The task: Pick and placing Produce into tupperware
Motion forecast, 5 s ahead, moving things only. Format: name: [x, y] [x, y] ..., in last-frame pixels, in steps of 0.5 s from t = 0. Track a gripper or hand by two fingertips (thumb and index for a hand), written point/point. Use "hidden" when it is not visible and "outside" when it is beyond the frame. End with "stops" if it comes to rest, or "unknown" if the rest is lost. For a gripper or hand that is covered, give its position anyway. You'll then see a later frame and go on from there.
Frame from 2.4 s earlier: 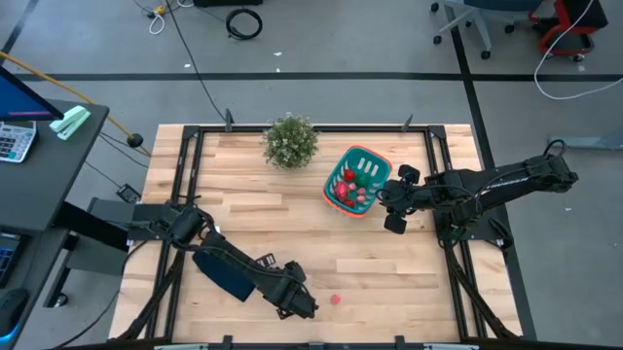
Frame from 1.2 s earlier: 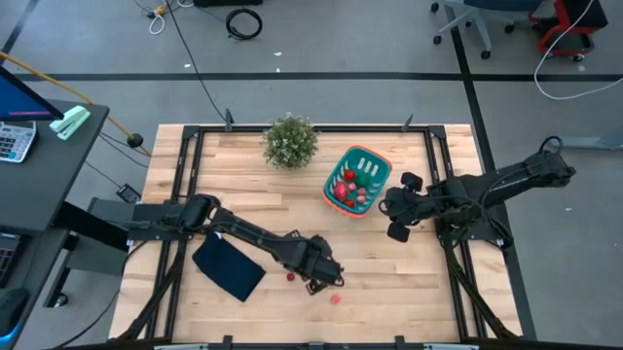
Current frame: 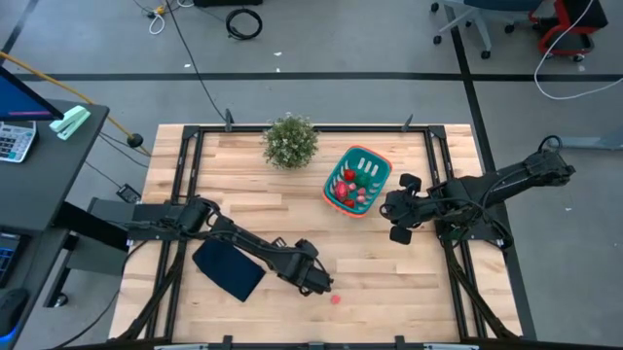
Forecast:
small pink fruit: [335, 299] [335, 299] [335, 299] [335, 299] [335, 299] [335, 299] [335, 299] [335, 299] [335, 299] [317, 299] [304, 301]
robot's left gripper: [291, 261]/[298, 270] [297, 259]/[298, 260] [310, 240]/[310, 240] [349, 181]/[349, 181] [352, 171]/[353, 171] [353, 174]/[358, 181] [333, 188]/[336, 197] [327, 210]/[329, 217] [325, 212]/[327, 218] [325, 216]/[328, 220] [318, 213]/[318, 215]
robot's right gripper: [383, 214]/[385, 205] [383, 214]/[385, 205] [385, 214]/[387, 205] [399, 223]/[402, 215] [403, 233]/[404, 225] [400, 230]/[402, 221] [374, 273]/[371, 264] [358, 307]/[354, 298] [343, 316]/[338, 306] [338, 304]/[333, 291] [323, 302]/[318, 288]

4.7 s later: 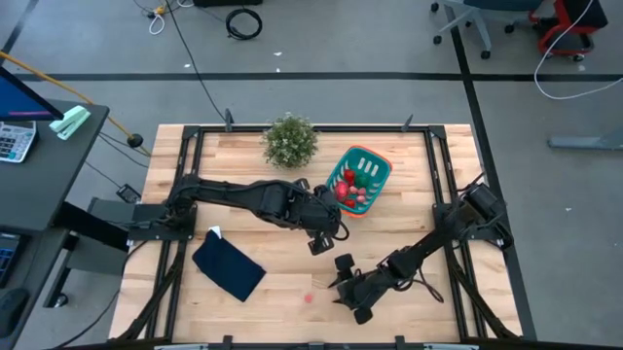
small pink fruit: [309, 298] [303, 302] [302, 303] [303, 299] [304, 298] hidden hidden [359, 191] [363, 192] [366, 193] [369, 193]
robot's left gripper: [322, 216]/[324, 219] [311, 206]/[312, 206] [307, 198]/[307, 199] [305, 202]/[305, 203] [304, 202]/[305, 203] [304, 202]/[304, 203] [304, 202]/[304, 203] [304, 196]/[305, 197] [305, 195]/[306, 197] [288, 172]/[288, 173] [236, 148]/[237, 150]
robot's right gripper: [334, 302]/[329, 288] [318, 304]/[313, 290] [306, 313]/[301, 299] [304, 308]/[300, 295] [306, 299]/[305, 294] [333, 239]/[333, 235] [366, 179]/[367, 177] [360, 195]/[360, 191] [352, 192]/[353, 183] [374, 198]/[375, 189] [400, 181]/[402, 171]

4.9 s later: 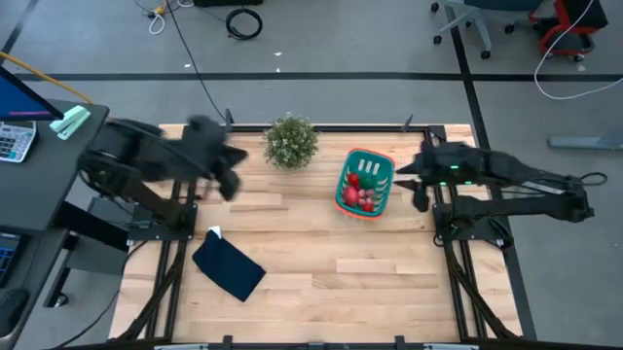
robot's left gripper: [250, 154]/[252, 157] [204, 135]/[206, 137] [246, 200]/[246, 202] [259, 225]/[259, 227] [243, 212]/[242, 214] [229, 203]/[229, 206] [229, 203]/[228, 206] [235, 208]/[235, 210] [255, 200]/[255, 203] [261, 194]/[261, 196] [261, 195]/[261, 197]
robot's right gripper: [392, 183]/[394, 174] [419, 189]/[419, 179] [403, 207]/[400, 198] [401, 211]/[398, 201] [417, 204]/[414, 193] [415, 209]/[410, 198] [399, 208]/[396, 198] [396, 202]/[394, 192] stops

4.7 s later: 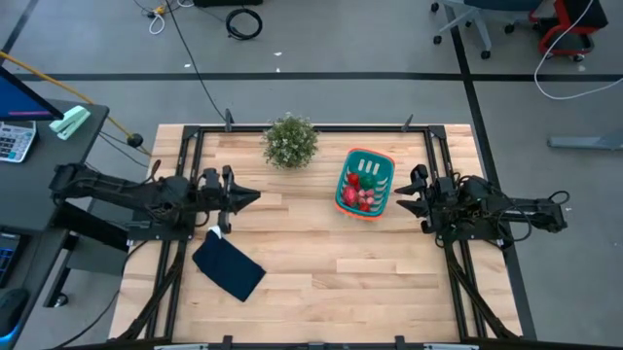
robot's left gripper: [261, 194]/[261, 196] [261, 192]/[261, 194] [253, 206]/[253, 208] [249, 216]/[248, 218] stops

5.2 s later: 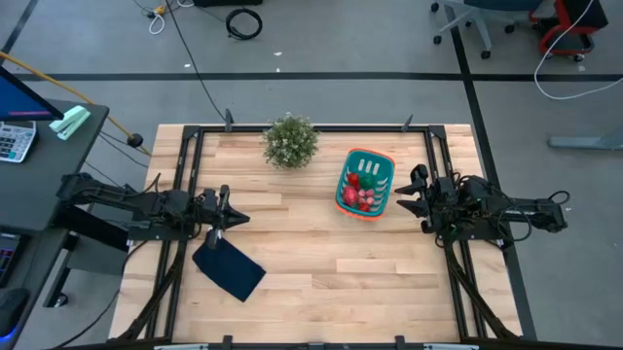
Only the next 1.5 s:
human hand: outside [1, 335]/[17, 322] [2, 311]/[17, 326] [2, 304]/[17, 327]

